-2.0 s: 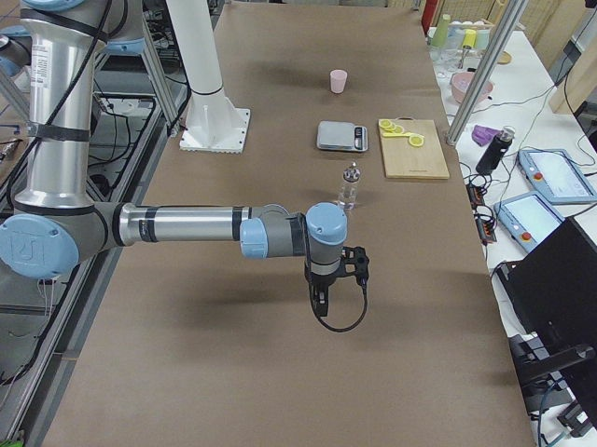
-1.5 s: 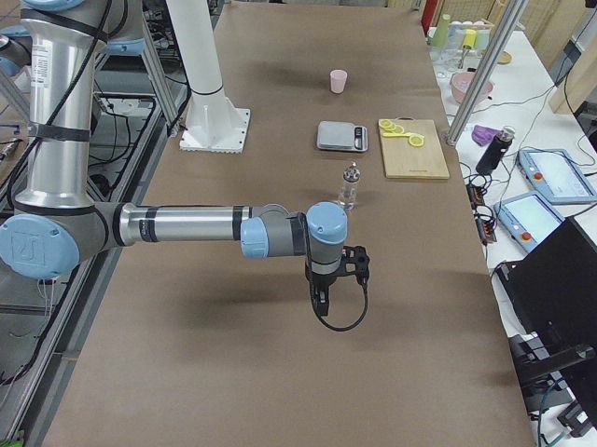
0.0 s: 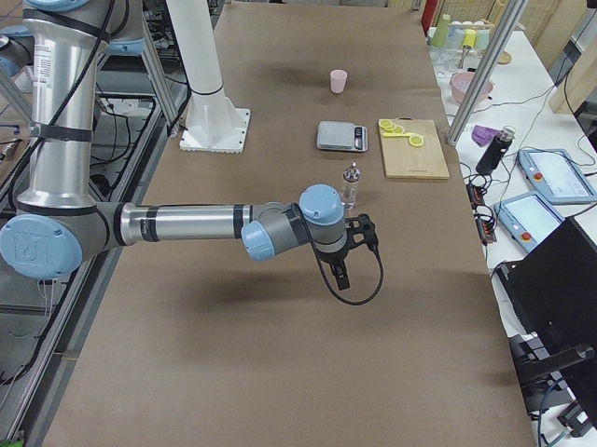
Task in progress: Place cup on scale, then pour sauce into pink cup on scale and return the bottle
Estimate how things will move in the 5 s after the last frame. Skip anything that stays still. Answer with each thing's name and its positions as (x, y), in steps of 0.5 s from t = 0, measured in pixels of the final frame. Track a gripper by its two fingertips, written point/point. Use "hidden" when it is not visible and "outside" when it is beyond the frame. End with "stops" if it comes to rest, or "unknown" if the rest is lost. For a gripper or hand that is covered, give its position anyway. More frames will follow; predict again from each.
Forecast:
pink plastic cup: (338, 81) (338, 81) (338, 81) (338, 81) (338, 81) (338, 81) (338, 81) (338, 86) (339, 96) (339, 106) (340, 116)
robot's left gripper: outside outside (351, 5)/(345, 10) (342, 26)/(340, 31) (338, 50)/(338, 56) (339, 65)/(339, 71) (338, 72)/(338, 74) (339, 72)/(339, 73) (346, 72)/(346, 72) (340, 89)/(340, 89) (340, 103)/(340, 103)
robot's right gripper: (333, 255)/(342, 284) (336, 256)/(346, 285) (340, 251)/(346, 281) (341, 234)/(343, 263) stops

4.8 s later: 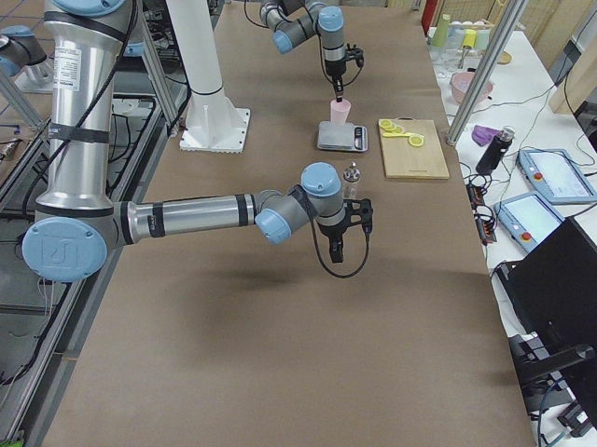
pink plastic cup: (340, 112) (340, 121) stops
robot's left gripper: (340, 99)/(340, 99) (340, 108)/(340, 108) (341, 114)/(341, 114) (341, 114)/(341, 114) (341, 108)/(343, 116) (350, 87)/(349, 98) (366, 40)/(359, 50) (371, 2)/(362, 13) outside/(355, 4) stops
robot's right gripper: (340, 232)/(341, 259) (340, 232)/(341, 259) (340, 232)/(341, 259) (340, 233)/(341, 260) (340, 232)/(341, 259) (343, 224)/(345, 251) (340, 200)/(345, 224) (328, 180)/(332, 201) (327, 175)/(332, 194) (329, 179)/(335, 198) (335, 187)/(342, 206)

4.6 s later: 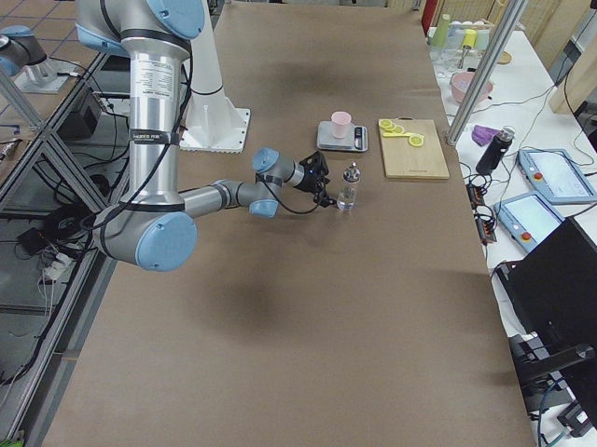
clear glass sauce bottle with metal spout: (349, 188) (349, 188) (349, 188) (349, 188) (349, 188) (349, 188) (350, 187) (351, 188) (354, 189) (359, 191) (364, 193)
robot's left gripper: outside/(354, 4) outside/(354, 4) outside/(354, 4) outside/(354, 4) outside/(354, 4) outside/(354, 4) outside/(354, 4) outside/(353, 4) outside/(348, 3) outside outside
robot's right gripper: (330, 184)/(336, 203) (337, 187)/(345, 205) (344, 189)/(352, 207) (345, 188)/(353, 206) (345, 187)/(354, 205) (348, 188)/(355, 204) (350, 191)/(356, 203) (351, 188)/(357, 200) (353, 188)/(359, 200) (360, 193)/(365, 206) (366, 199)/(371, 211)

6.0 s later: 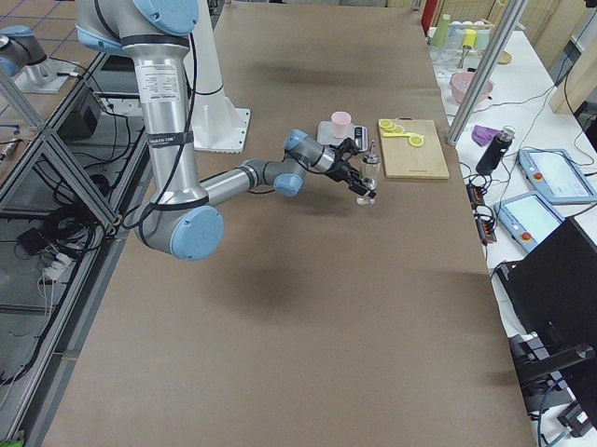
clear glass sauce bottle with metal spout: (368, 177) (362, 167) (355, 158) (348, 148) (346, 144) (344, 140) (341, 136) (339, 134) stops
robot's right gripper: (371, 186)/(375, 194) (366, 175)/(369, 179) (361, 167)/(363, 168) (352, 164)/(354, 163) (350, 159)/(351, 154) (347, 153)/(349, 147) (345, 153)/(347, 144) (342, 151)/(344, 141) (341, 150)/(342, 139) (340, 148)/(342, 136) (340, 145)/(342, 133)

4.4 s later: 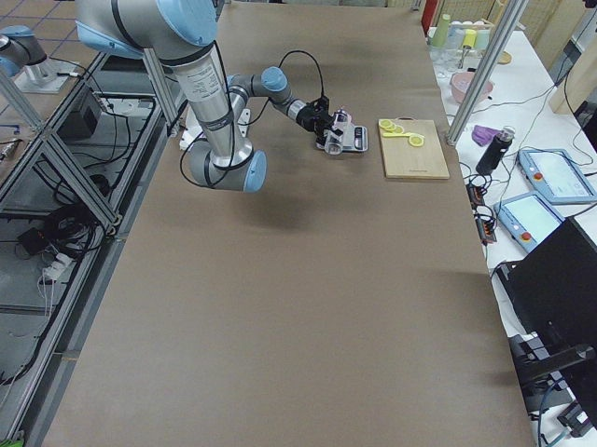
clear glass sauce bottle with metal spout: (337, 132) (336, 131) (336, 130) (336, 129) (335, 129) (335, 129) (335, 129) (337, 127) (339, 124) (344, 121) (350, 119)
robot's right gripper: (340, 149)/(341, 137) (340, 146)/(342, 134) (341, 144)/(342, 131) (340, 144)/(341, 130) (340, 144)/(341, 130) (339, 144)/(340, 130) (339, 145)/(340, 131) (340, 143)/(340, 130) (343, 142)/(342, 131) (344, 141)/(343, 132) (352, 139)/(352, 134)

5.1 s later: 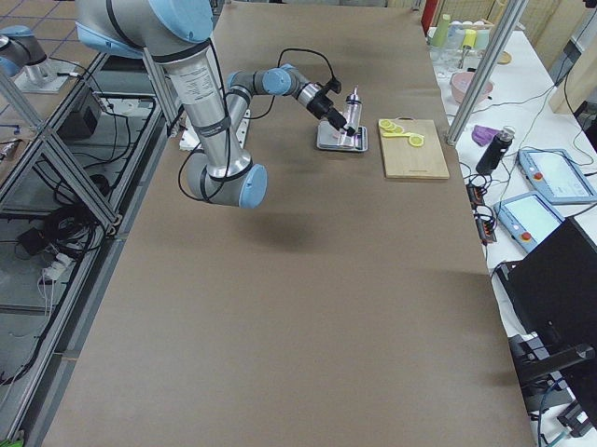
clear glass sauce bottle with metal spout: (351, 119) (355, 123) (358, 128) (359, 147) (359, 166) (359, 186) (358, 210) (357, 216) (356, 222) (355, 228) (354, 231)
robot's right gripper: (352, 139)/(353, 134) (356, 135)/(357, 136) (358, 141)/(360, 147) (358, 154)/(361, 163) (360, 174)/(362, 187) (362, 192)/(364, 207) (362, 210)/(364, 225) (360, 222)/(361, 237) (359, 230)/(360, 245) stops

